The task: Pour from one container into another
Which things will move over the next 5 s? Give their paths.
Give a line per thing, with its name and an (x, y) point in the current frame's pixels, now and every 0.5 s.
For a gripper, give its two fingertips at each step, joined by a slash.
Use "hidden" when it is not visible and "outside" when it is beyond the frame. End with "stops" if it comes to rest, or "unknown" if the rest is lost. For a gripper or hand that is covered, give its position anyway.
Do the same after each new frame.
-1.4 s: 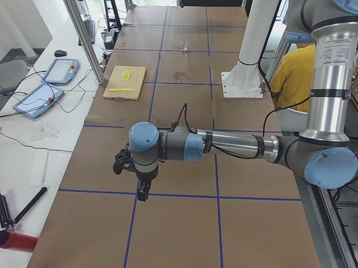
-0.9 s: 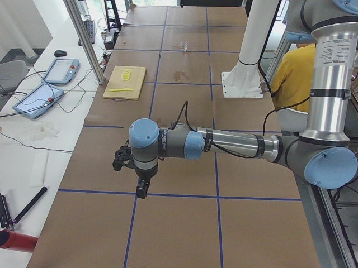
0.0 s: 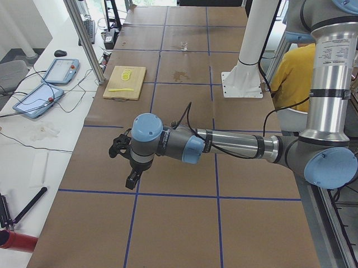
robot's left gripper: (133, 186)/(144, 167) (130, 177)/(144, 161) (127, 170)/(144, 156) (129, 150)/(145, 139) (138, 128)/(149, 116) (150, 119)/(159, 107) (160, 123)/(167, 111) (165, 126)/(171, 114) (169, 132)/(174, 120) (172, 136)/(177, 124) (173, 138)/(178, 126)

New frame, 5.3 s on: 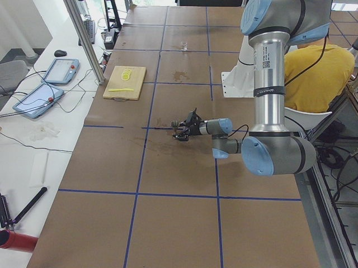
steel jigger: (175, 130) (175, 130) (175, 130) (175, 130) (175, 130) (175, 127) (175, 122) (176, 115) (177, 102) (178, 89) (177, 74)
robot's left gripper: (173, 136)/(177, 126) (173, 135)/(175, 129) (173, 135)/(175, 129) (172, 134)/(175, 128) (172, 134)/(174, 128) (172, 132)/(173, 129) (172, 127)/(173, 124) (176, 117)/(178, 114) (182, 106)/(185, 104) (180, 92)/(183, 92) (173, 77)/(176, 77)

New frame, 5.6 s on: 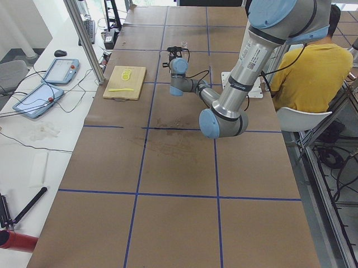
robot's right gripper: (174, 2)/outside (172, 3)/outside (172, 15)/(174, 11) (175, 31)/(178, 26) (177, 38)/(180, 32) (179, 41)/(181, 35) (180, 43)/(182, 37) (181, 45)/(183, 39) (182, 48)/(183, 42) stops

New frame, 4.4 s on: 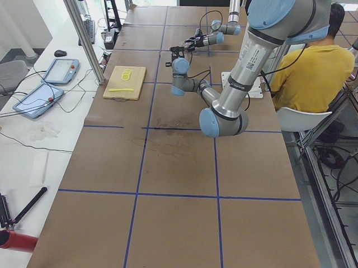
small clear glass cup: (184, 46) (184, 46) (182, 45) (180, 42) (177, 39) (174, 38) (170, 37) (170, 39) (171, 42) (172, 44) (173, 45)
robot's right gripper: (182, 49)/(183, 42) (181, 49)/(182, 44) (181, 48)/(182, 45) (179, 45)/(180, 41) (174, 41)/(175, 37) (169, 39)/(169, 35) (166, 40)/(166, 35) (166, 41)/(166, 36) (167, 45)/(167, 39) (170, 48)/(169, 42) (171, 49)/(170, 43)

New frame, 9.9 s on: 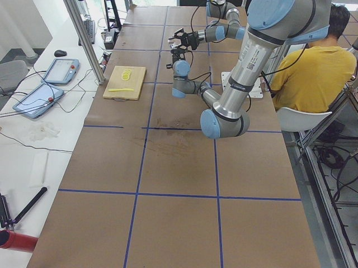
steel jigger: (175, 57) (175, 57) (175, 57) (174, 59) (173, 63) (171, 67) (171, 76) (173, 87) (174, 99) (176, 106) (179, 111)
robot's left gripper: (174, 66)/(177, 66) (174, 66)/(176, 66) (174, 66)/(176, 66) (174, 66)/(176, 66) (173, 66)/(176, 66) (172, 72)/(175, 72) (170, 80)/(173, 79) (174, 89)/(177, 89) (173, 100)/(176, 99) (172, 108)/(175, 107) (178, 113)/(181, 111)

